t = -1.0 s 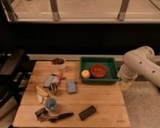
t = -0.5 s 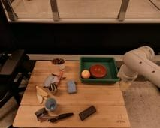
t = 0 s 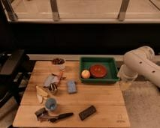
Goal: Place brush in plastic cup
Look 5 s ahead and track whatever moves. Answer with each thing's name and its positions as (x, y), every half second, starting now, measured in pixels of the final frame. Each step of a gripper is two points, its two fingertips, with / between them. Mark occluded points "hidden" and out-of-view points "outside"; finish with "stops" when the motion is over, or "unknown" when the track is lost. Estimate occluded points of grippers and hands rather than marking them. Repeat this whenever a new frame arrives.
robot's right gripper: (122, 92)/(118, 77) (122, 92)/(118, 77) (122, 92)/(118, 77) (121, 93)/(117, 78) (106, 96)/(101, 81) (89, 98)/(83, 85) (78, 103)/(73, 89) (78, 104)/(73, 89) (75, 113)/(70, 98) (70, 119)/(64, 105) (66, 124)/(60, 110)

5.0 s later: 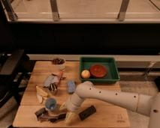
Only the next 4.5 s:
black-handled dish brush: (53, 117) (53, 117) (52, 118) (50, 119) (50, 117) (49, 112) (56, 101) (58, 100) (58, 101) (59, 101)
blue plastic cup: (51, 104) (51, 104) (51, 104) (51, 104) (51, 104) (51, 104) (51, 104) (51, 104) (51, 104) (54, 105)
robot's right gripper: (66, 124)/(60, 110) (64, 123)/(60, 112) (61, 120)/(60, 119) (62, 119)/(61, 118) (62, 117)/(62, 116) (62, 111)/(61, 110) (67, 101)/(67, 99) (70, 105)/(67, 95) (72, 111)/(67, 92) (71, 111)/(66, 93)

